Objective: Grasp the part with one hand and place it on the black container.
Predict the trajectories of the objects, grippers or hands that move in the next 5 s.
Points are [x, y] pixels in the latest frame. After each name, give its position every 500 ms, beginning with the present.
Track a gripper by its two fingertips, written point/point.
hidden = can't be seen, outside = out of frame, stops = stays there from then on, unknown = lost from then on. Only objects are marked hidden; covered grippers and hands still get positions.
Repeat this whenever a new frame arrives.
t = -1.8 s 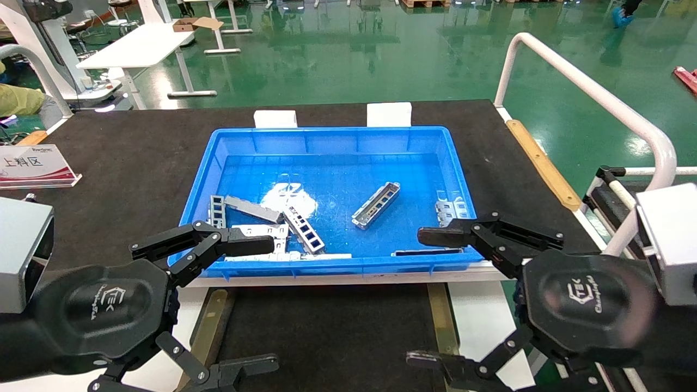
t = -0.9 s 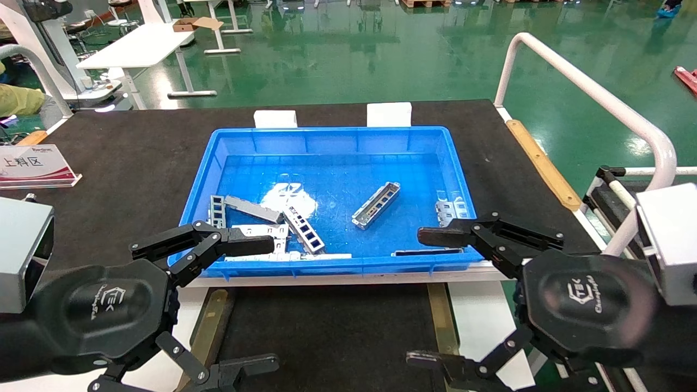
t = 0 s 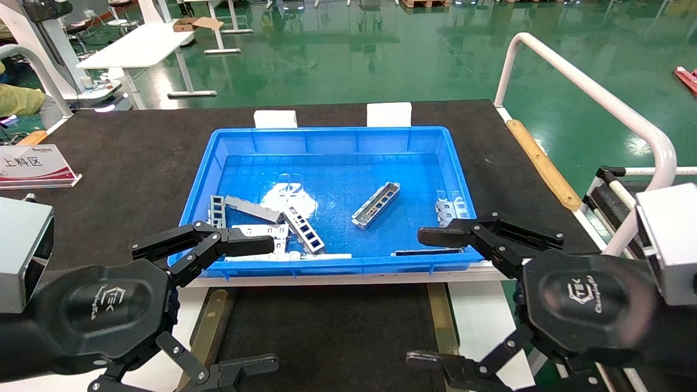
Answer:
gray slotted metal part: [376, 205] [376, 205] [376, 205] [376, 205] [376, 205] [376, 205] [376, 205] [376, 205] [382, 201] [397, 189] [429, 163]
robot's left gripper: [261, 354]/[260, 256] [301, 321]/[292, 237] [366, 271]/[348, 213] [404, 227]/[381, 185] [399, 209]/[374, 175] [388, 221]/[362, 190] [382, 223]/[355, 195] [377, 224]/[355, 201] [374, 224]/[361, 212] [390, 199]/[382, 191] [415, 185]/[408, 176]
robot's right gripper: [418, 360]/[418, 235] [418, 360]/[418, 235] [418, 360]/[418, 235] [418, 360]/[418, 235] [418, 360]/[418, 235] [418, 360]/[418, 235] [416, 357]/[417, 236] [407, 342]/[408, 246] [396, 312]/[397, 267] [394, 294]/[394, 283] [394, 292]/[394, 285]

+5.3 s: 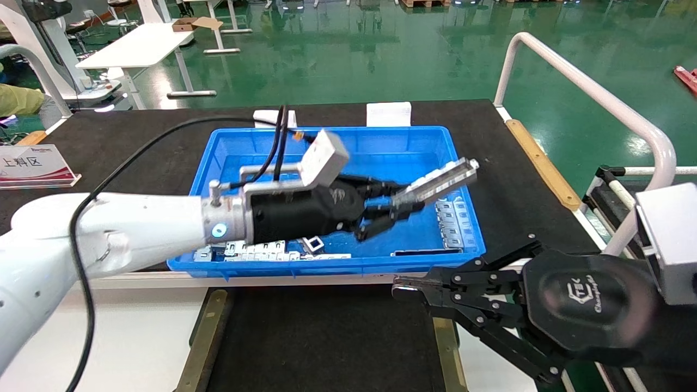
gray slotted metal part: [435, 185] [428, 264] [389, 373] [376, 363] [364, 352] [353, 342] [351, 336] [347, 336] [343, 338] [351, 342] [351, 342]
robot's left gripper: [416, 213]/[409, 202] [397, 297]/[392, 284] outside/[365, 384] outside [364, 388]/[355, 384] [355, 363]/[346, 362] [353, 356]/[344, 356] [350, 352]/[342, 354] [347, 355]/[338, 358] [351, 354]/[338, 357] [364, 351]/[338, 348]
robot's right gripper: [394, 292]/[394, 285] [394, 292]/[394, 285] [394, 292]/[394, 285] [394, 292]/[394, 285] [394, 292]/[394, 285] [394, 292]/[394, 285] [394, 292]/[394, 285] [394, 292]/[394, 285] [394, 292]/[394, 285] [394, 302]/[395, 276] [401, 328]/[403, 255]

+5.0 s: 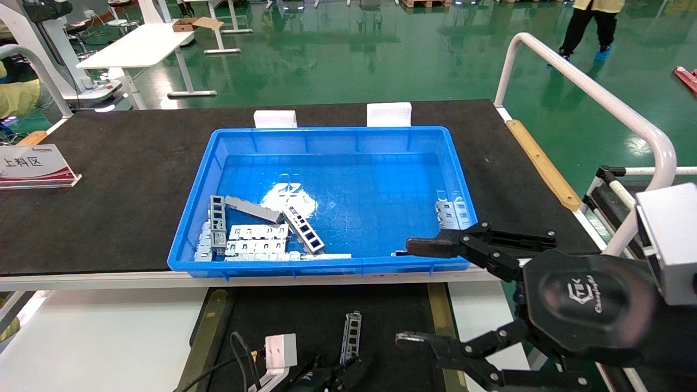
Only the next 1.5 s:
robot's left gripper: [364, 351]/[338, 348] [367, 377]/[335, 353] [347, 391]/[319, 354] [344, 387]/[317, 346]
robot's right gripper: [401, 328]/[403, 255] [413, 353]/[414, 239] [418, 360]/[418, 235] [418, 360]/[418, 235]

